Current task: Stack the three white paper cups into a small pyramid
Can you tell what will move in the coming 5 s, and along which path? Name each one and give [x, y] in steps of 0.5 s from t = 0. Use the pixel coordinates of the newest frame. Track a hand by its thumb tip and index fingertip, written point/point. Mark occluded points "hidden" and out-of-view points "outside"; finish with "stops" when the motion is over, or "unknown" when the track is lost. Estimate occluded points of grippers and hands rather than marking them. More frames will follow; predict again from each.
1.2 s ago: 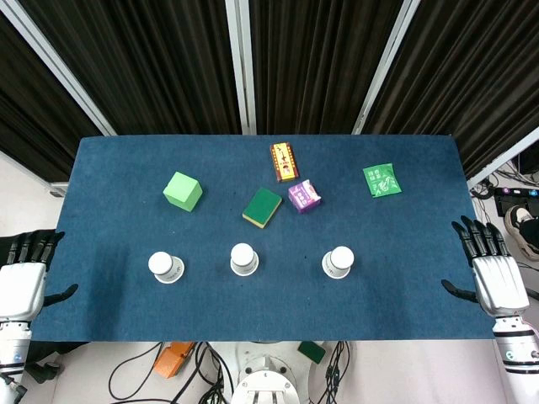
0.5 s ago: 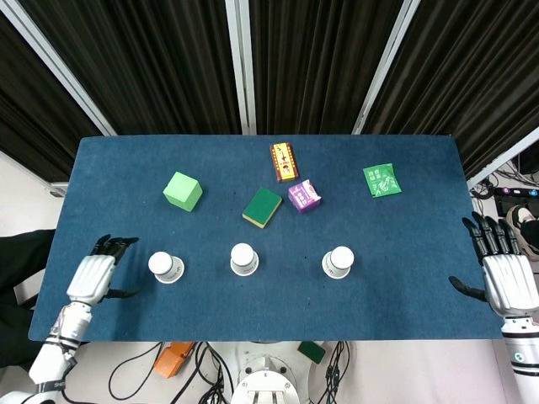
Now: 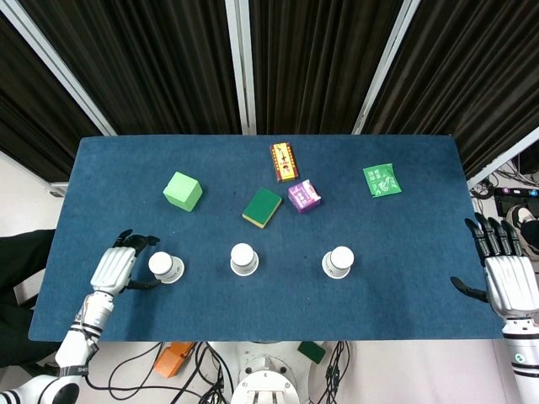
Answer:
white paper cup: [166, 267] [166, 265] [183, 260] [208, 260] [214, 258] stops
white paper cup: [338, 262] [338, 262] [338, 262] [338, 262] [338, 262] [338, 262] [338, 262] [338, 262] [336, 261] [311, 254] [262, 253]
left robot hand: [159, 281]/[158, 241] [160, 276]/[158, 248] [177, 270]/[175, 244] [202, 269]/[201, 241] [208, 268]/[208, 240] [207, 272]/[214, 234] [186, 268]/[190, 217] [153, 262]/[146, 206] [143, 258]/[133, 203] [138, 259]/[129, 204] [133, 260]/[123, 205]
right robot hand: [451, 279]/[466, 220] [451, 278]/[464, 220] [452, 279]/[466, 220] [455, 280]/[470, 221] [458, 281]/[473, 222] [456, 281]/[471, 222] [412, 286]/[410, 228] [358, 279]/[345, 238] [342, 271]/[331, 243] [319, 264]/[307, 239] [269, 263]/[254, 238]

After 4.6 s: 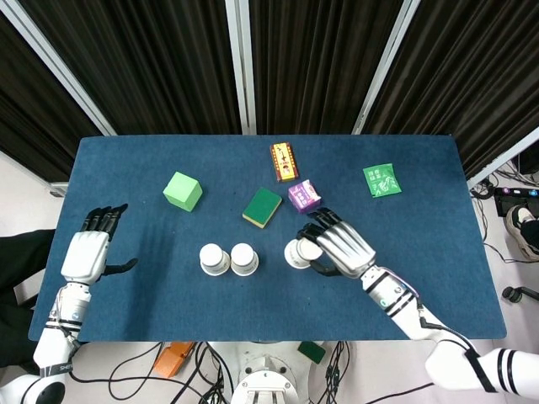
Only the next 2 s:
white paper cup: [302, 252] [248, 253] [224, 252] stops
left robot hand: [136, 259]/[127, 205] [132, 260]/[122, 206] [129, 261]/[118, 206] [129, 260]/[117, 206] [125, 258]/[112, 204]
right robot hand: [311, 263]/[298, 237] [254, 263]/[237, 239] [229, 261]/[211, 237] [227, 260]/[205, 234] [236, 253]/[209, 218]

